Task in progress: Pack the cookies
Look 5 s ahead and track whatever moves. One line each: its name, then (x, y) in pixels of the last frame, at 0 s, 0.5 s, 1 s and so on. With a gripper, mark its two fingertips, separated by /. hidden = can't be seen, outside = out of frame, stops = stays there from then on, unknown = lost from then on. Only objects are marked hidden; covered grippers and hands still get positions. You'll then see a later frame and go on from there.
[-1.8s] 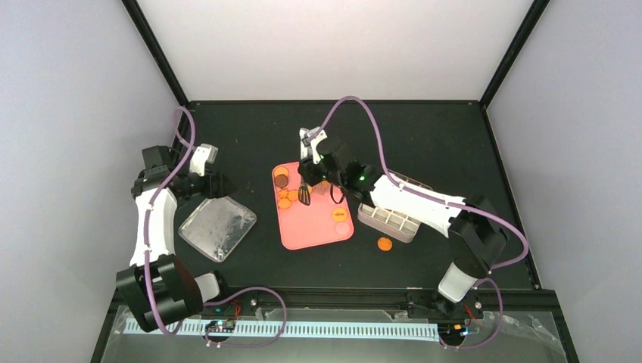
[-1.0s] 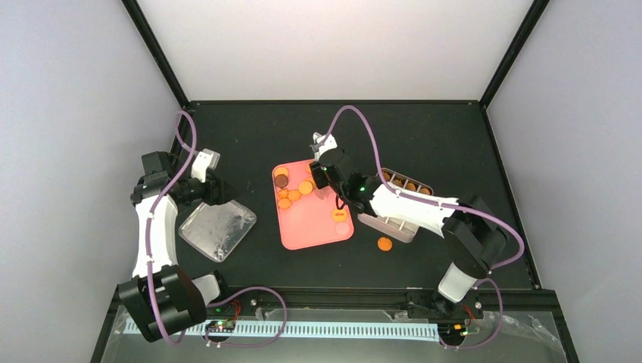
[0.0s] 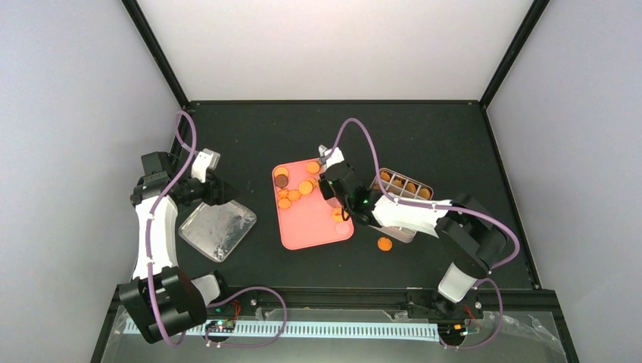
white-handled tongs: (328, 178) (332, 175) (356, 164) (371, 169) (386, 175) (392, 178) (392, 178) (391, 178) (388, 178) stops
round pink cookie: (336, 200) (338, 199) (350, 187) (366, 194) (382, 202) (389, 206) stops
robot's right gripper: (322, 171)/(332, 167) (326, 166)/(336, 162) (351, 155)/(363, 152) (383, 171)/(395, 170) (388, 169)/(399, 168) (387, 168)/(400, 168) (386, 168)/(401, 167) (387, 168)/(402, 167) (379, 173)/(392, 171) stops

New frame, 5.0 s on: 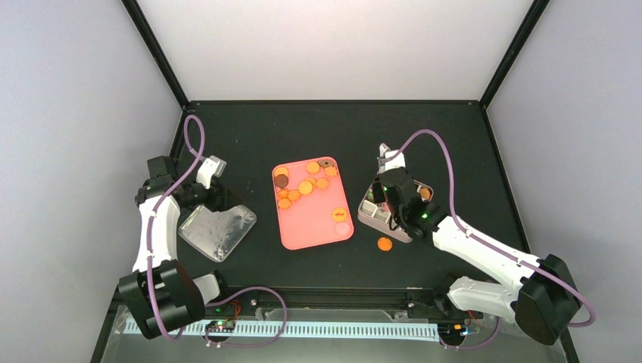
white-handled tongs: (384, 178) (380, 177) (383, 167) (362, 156) (332, 170) (333, 191) (333, 199) (329, 204) (331, 194) (332, 176) (306, 169)
robot's right gripper: (377, 171)/(390, 169) (375, 171)/(387, 168) (380, 165)/(391, 163) (351, 145)/(363, 142) (324, 164)/(336, 160) (325, 187)/(337, 182) (330, 193)/(343, 188) (320, 199)/(333, 193) (320, 191)/(329, 187) (327, 174)/(338, 170) (300, 158)/(312, 154)

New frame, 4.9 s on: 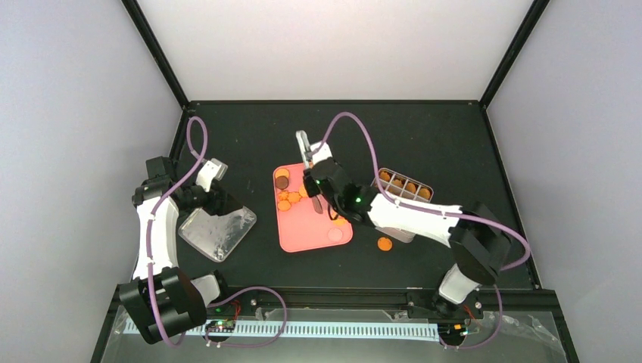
white-handled tongs: (309, 172) (286, 150) (290, 153) (288, 165) (283, 177) (281, 187) (283, 193) (288, 204) (298, 199) (303, 184) (303, 182)
robot's left gripper: (229, 186)/(243, 196) (228, 186)/(243, 197) (228, 187)/(243, 198) (229, 181)/(243, 191) (245, 161)/(259, 172) (266, 151)/(279, 165) (274, 157)/(285, 172) (277, 160)/(287, 176) (263, 156)/(279, 172) (279, 194)/(283, 215) (285, 201)/(286, 214)
robot's right gripper: (305, 166)/(317, 161) (283, 144)/(295, 139) (286, 147)/(299, 142) (289, 162)/(300, 157) (277, 168)/(286, 161) (270, 179)/(280, 172) (272, 181)/(284, 172) (274, 186)/(282, 179) (286, 181)/(294, 176) (300, 159)/(308, 155) (301, 158)/(309, 155)

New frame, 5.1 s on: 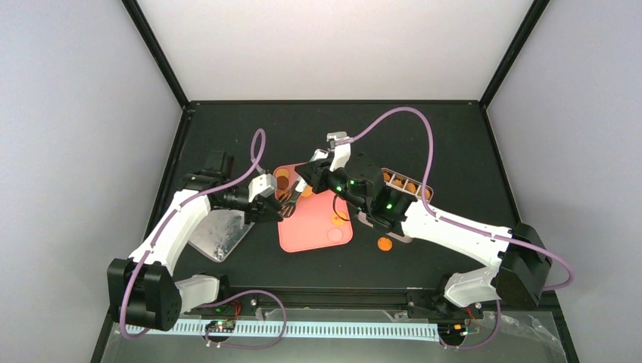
white-handled tongs: (303, 183) (302, 183) (300, 183) (299, 183) (297, 184) (300, 188) (314, 178) (314, 176) (312, 175) (314, 173) (324, 168)
robot's left gripper: (286, 202)/(286, 212) (288, 206)/(288, 207) (287, 210)/(287, 211) (287, 212)/(287, 213) (286, 214)/(286, 214) (282, 196)/(284, 215) (245, 167)/(261, 185) (240, 174)/(256, 191) stops
robot's right gripper: (300, 158)/(308, 156) (296, 158)/(307, 154) (291, 176)/(300, 166) (294, 177)/(301, 167) (286, 180)/(292, 166) (295, 178)/(300, 170) (307, 169)/(316, 163) (301, 158)/(310, 152) (301, 163)/(310, 157) (306, 159)/(311, 156) (313, 156)/(319, 153)

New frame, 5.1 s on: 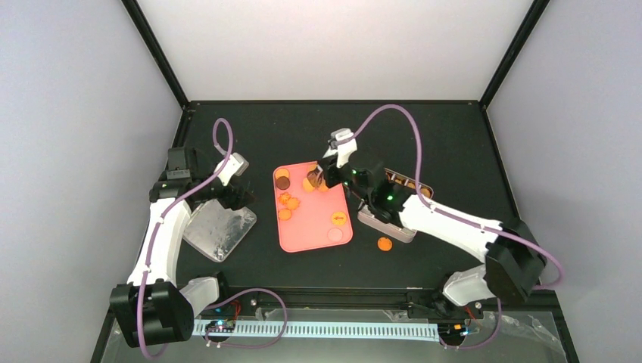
white-handled tongs: (327, 166) (374, 164) (404, 183) (413, 191) (386, 188) (343, 183) (300, 178) (283, 180) (287, 181) (316, 177) (358, 178)
large round orange cookie: (309, 183) (355, 181) (390, 203) (403, 211) hidden hidden hidden hidden hidden hidden hidden
round orange cookie: (292, 203) (292, 203) (292, 203) (292, 203) (292, 203) (292, 203) (292, 203) (292, 203) (296, 202) (319, 195) (355, 197)
robot's left gripper: (243, 174)/(258, 191) (244, 174)/(259, 191) (246, 175)/(260, 191) (246, 175)/(260, 191) (246, 175)/(260, 191) (245, 175)/(259, 191) (230, 177)/(246, 190) stops
robot's right gripper: (320, 153)/(326, 150) (382, 152)/(389, 151) (413, 175)/(420, 174) (407, 175)/(414, 175) (401, 177)/(408, 176) (385, 164)/(399, 160) (297, 163)/(309, 156) (274, 170)/(286, 163) (282, 173)/(290, 168) (296, 168)/(305, 162) (389, 160)/(400, 158)

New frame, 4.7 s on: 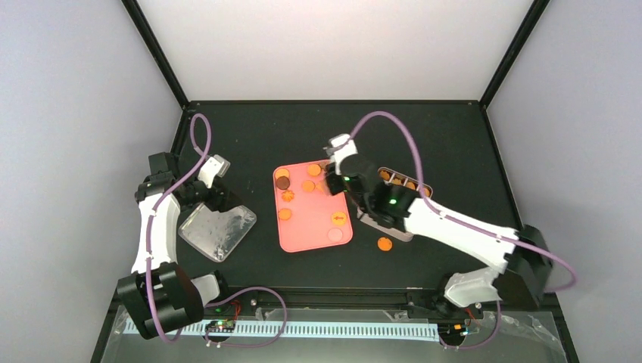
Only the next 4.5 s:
white-handled tongs: (332, 173) (381, 182) (413, 189) (413, 188) (415, 187) (411, 186) (395, 183) (380, 181) (336, 181) (295, 184)
round orange cookie: (332, 191) (373, 202) (401, 210) (401, 210) (401, 210) (401, 210) hidden hidden hidden hidden
robot's right gripper: (327, 160)/(336, 155) (409, 167)/(420, 167) (413, 179)/(426, 180) (410, 176)/(426, 176) (411, 175)/(422, 175) (416, 172)/(426, 172) (413, 166)/(423, 166) (373, 165)/(382, 163) (343, 167)/(354, 164) (282, 173)/(293, 167)

